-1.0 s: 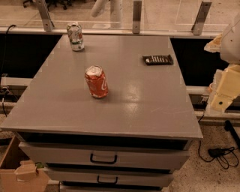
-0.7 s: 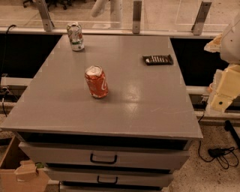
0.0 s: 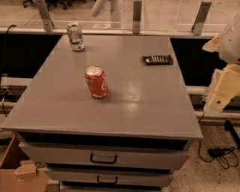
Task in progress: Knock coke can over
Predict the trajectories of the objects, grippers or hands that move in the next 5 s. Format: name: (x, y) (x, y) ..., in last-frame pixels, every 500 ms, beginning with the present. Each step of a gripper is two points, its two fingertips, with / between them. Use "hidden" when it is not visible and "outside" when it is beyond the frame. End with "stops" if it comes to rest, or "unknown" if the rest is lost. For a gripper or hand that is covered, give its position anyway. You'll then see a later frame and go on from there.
red coke can: (96, 82) (96, 82) (96, 82) (96, 82) (96, 82) (96, 82) (96, 82) (95, 75) (99, 67) (94, 68) (93, 68)
robot gripper: (210, 112)/(204, 48) (162, 105)/(158, 46) (135, 101)/(134, 46) (128, 102)/(131, 50) (116, 102)/(125, 56) (104, 100)/(117, 60) (93, 94)/(108, 59) (83, 79)/(102, 48) (78, 64)/(100, 36) (88, 65)/(111, 36) (117, 63)/(140, 29)

